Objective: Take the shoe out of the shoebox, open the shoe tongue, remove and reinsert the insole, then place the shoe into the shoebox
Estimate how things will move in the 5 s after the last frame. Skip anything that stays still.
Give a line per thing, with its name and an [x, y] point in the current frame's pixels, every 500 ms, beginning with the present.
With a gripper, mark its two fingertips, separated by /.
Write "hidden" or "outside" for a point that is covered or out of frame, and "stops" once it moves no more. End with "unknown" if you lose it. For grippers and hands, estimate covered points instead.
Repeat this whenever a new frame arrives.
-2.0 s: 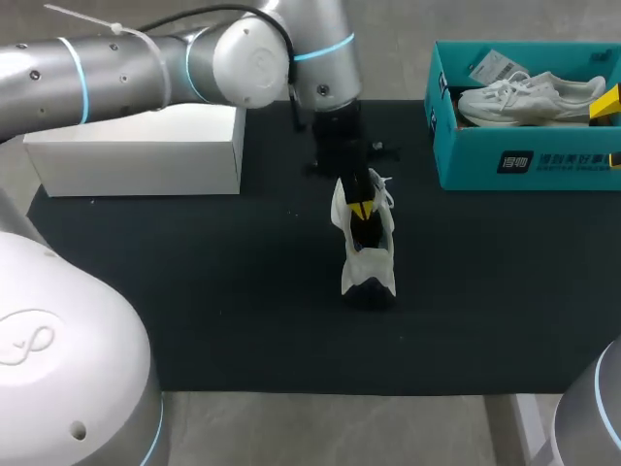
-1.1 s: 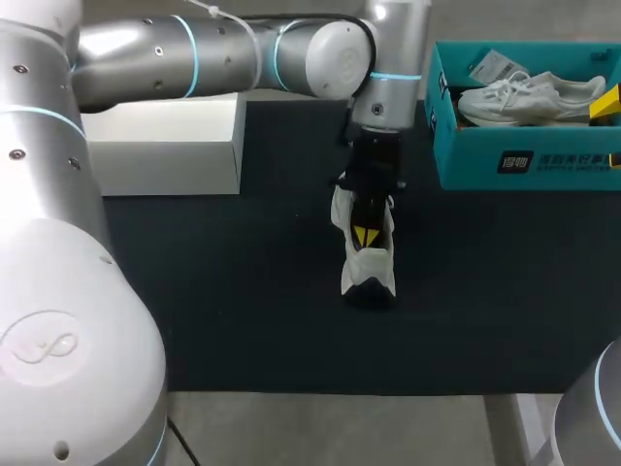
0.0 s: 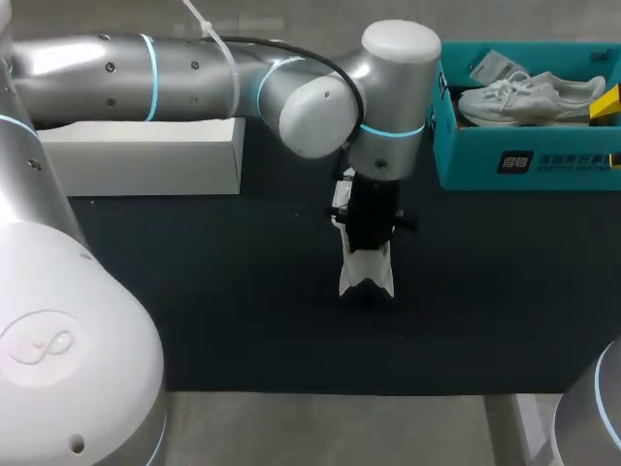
robot's left gripper: [362, 265]/[362, 265] [368, 278]/[368, 278] [373, 266]/[373, 266] [374, 272]/[374, 272] [367, 257]/[367, 257] [378, 257]/[378, 257] [379, 224]/[379, 224] [380, 218]/[365, 218] [395, 213]/[348, 215] [395, 192]/[348, 196] [394, 163]/[370, 167]

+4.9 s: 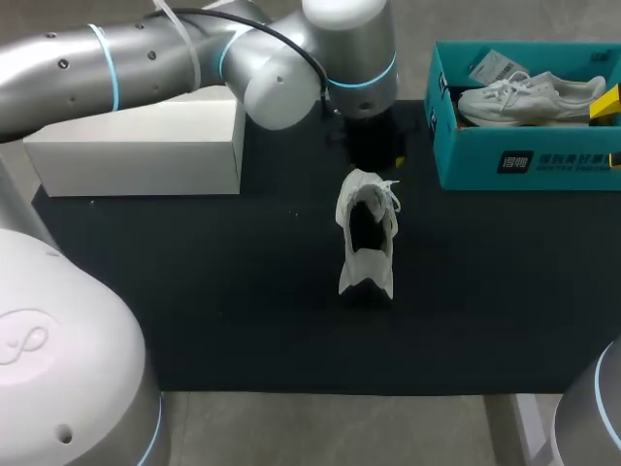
robot's left gripper: [395, 162]/[364, 167] [382, 185]/[381, 185] [365, 204]/[365, 204] [363, 203]/[363, 203] [359, 222]/[359, 222] [364, 204]/[364, 204] [365, 202]/[365, 202] [368, 212]/[368, 212] [367, 213]/[367, 213] [368, 236]/[368, 236] [367, 246]/[366, 257]

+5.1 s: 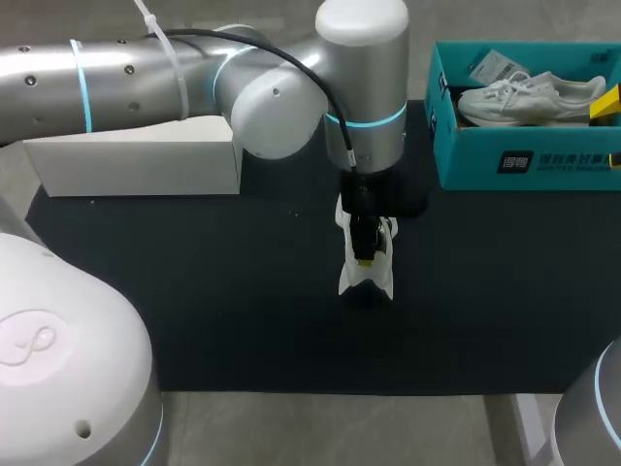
white sneaker with black N logo: [367, 238] [367, 238] [367, 237] [367, 234] [362, 220] [362, 182] [361, 144] [360, 134] [359, 123] [346, 105] [311, 74]
robot's left gripper: [370, 245]/[367, 262] [375, 251]/[371, 286] [373, 264]/[370, 298] [370, 282]/[370, 292] [372, 273]/[373, 278] [370, 232]/[370, 236] [363, 166]/[363, 171] [359, 155]/[359, 159] [359, 155]/[359, 159] [358, 152]/[357, 157] [308, 108]/[307, 111]

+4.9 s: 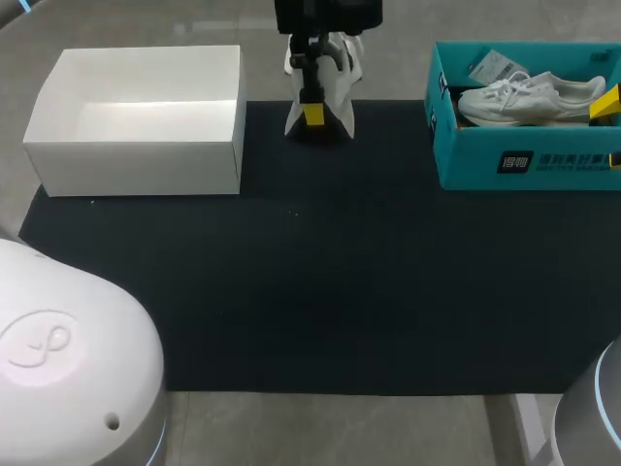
white sneaker with black N logo: [322, 81] [268, 47] [217, 31] [157, 22] [103, 21] [98, 18] [81, 17] [53, 10] [76, 22] [89, 25] [95, 22]
robot's left gripper: [318, 118]/[316, 122] [265, 77]/[264, 80] [202, 61]/[199, 64] [133, 45]/[131, 47] [76, 47]/[73, 49] [77, 46]/[74, 48] [42, 48]/[37, 50] [23, 43]/[19, 46] [18, 51]/[11, 53] [19, 51]/[11, 51] [22, 39]/[13, 39]

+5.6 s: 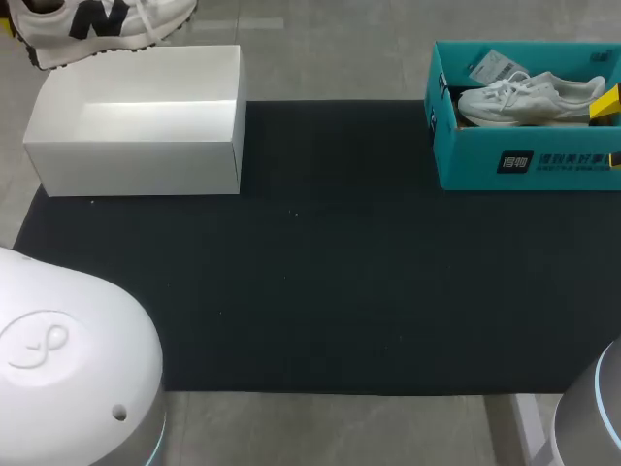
white sneaker with black N logo: [102, 18] [92, 34] [103, 64] [116, 85] [121, 106] [130, 130] [135, 141] stops
robot's left gripper: [23, 34]/[15, 34] [18, 49]/[11, 50] [25, 67]/[18, 66] [41, 87]/[34, 86] [51, 108]/[44, 107] [62, 137]/[55, 136] [69, 150]/[62, 149] [85, 146]/[55, 144] [92, 95]/[48, 104] [83, 70]/[37, 81] [83, 72]/[36, 82]

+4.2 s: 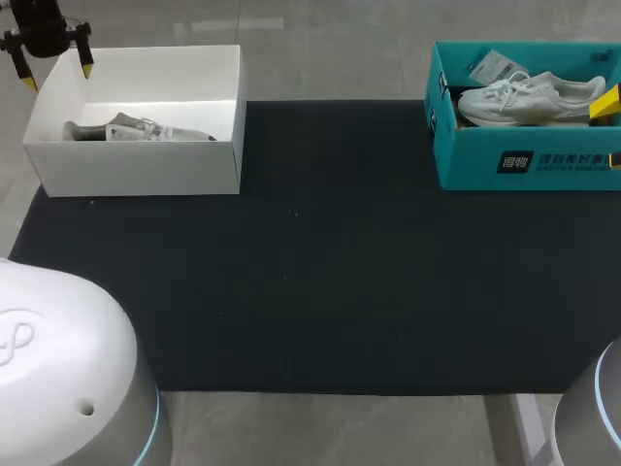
robot's left gripper: [83, 78]/[38, 88] [83, 71]/[36, 82] [83, 72]/[36, 82] [94, 64]/[55, 84] [91, 49]/[63, 74] stops
robot's right gripper: [590, 116]/[607, 160] [590, 116]/[607, 160] [590, 116]/[607, 160] [590, 116]/[607, 160] [589, 125]/[619, 162] [587, 100]/outside [590, 100]/outside [593, 89]/outside [599, 72]/outside [590, 60]/outside [582, 66]/outside

